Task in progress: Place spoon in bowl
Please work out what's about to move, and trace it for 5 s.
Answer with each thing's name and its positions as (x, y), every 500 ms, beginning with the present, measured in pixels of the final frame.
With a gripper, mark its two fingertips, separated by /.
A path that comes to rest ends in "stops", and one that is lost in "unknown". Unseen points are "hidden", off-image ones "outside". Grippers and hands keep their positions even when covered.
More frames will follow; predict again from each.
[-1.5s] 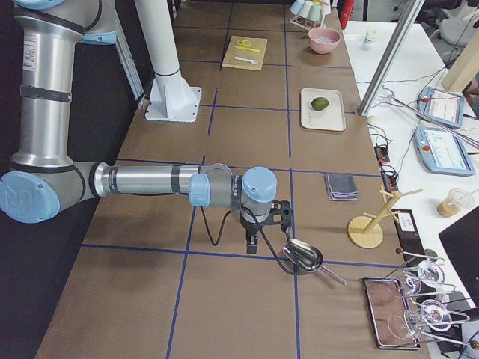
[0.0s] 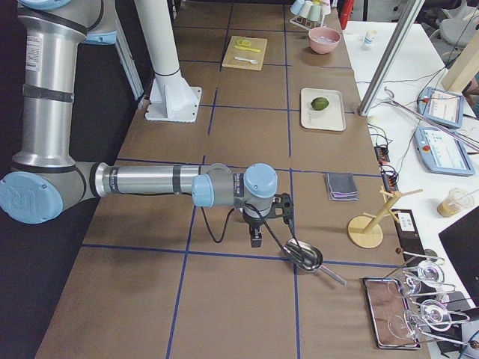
light green bowl: hidden hidden hidden (255, 210) hidden hidden (260, 137) (259, 108) (257, 101) stops
right gripper: (256, 247)/(256, 240) (258, 241)/(258, 234) (259, 236)/(259, 227) (260, 229)/(260, 221) (260, 221)/(260, 215) (261, 191)/(261, 186) (262, 150)/(262, 146) (259, 119)/(259, 115) (257, 112)/(258, 108) (256, 113)/(257, 108) (256, 118)/(257, 112)

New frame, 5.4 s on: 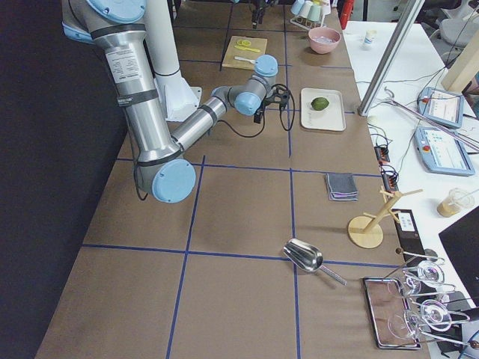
white spoon: (247, 60) (247, 60) (247, 60) (247, 60) (247, 60) (247, 60) (248, 64) (249, 75) (250, 85) (249, 94) (248, 101)
left gripper: (254, 28)/(255, 25) (250, 40)/(251, 36) (246, 53)/(247, 48) (243, 62)/(243, 58) (244, 63)/(245, 58) (245, 62)/(245, 59) (246, 66)/(246, 63) (248, 76)/(248, 73) (249, 86)/(249, 83) (248, 95)/(248, 92) (248, 94)/(248, 91)
right gripper: (257, 123)/(258, 117) (258, 139)/(259, 133) (259, 155)/(260, 149) (260, 168)/(261, 162) (260, 169)/(261, 163) (260, 170)/(261, 164) (260, 171)/(261, 165) (259, 173)/(260, 167) (258, 175)/(259, 169) (258, 176)/(259, 170) (258, 181)/(258, 175)

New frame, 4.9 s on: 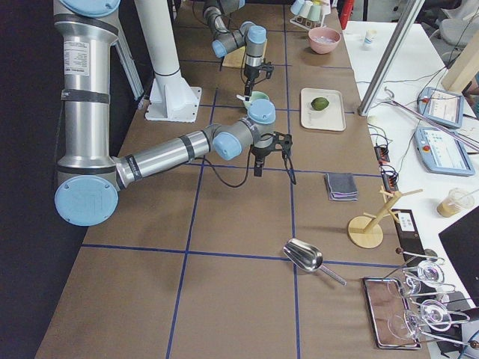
left gripper: (247, 101)/(247, 98) (252, 73)/(252, 70) (257, 46)/(257, 43) (262, 18)/(262, 15) outside outside outside outside outside outside outside
right gripper: (257, 177)/(258, 171) (259, 193)/(259, 187) (260, 210)/(260, 204) (261, 227)/(261, 220) (257, 241)/(257, 234) (254, 245)/(254, 239) (251, 248)/(251, 241) (253, 249)/(253, 243) (255, 251)/(256, 244) (257, 251)/(258, 245) (259, 251)/(260, 245)

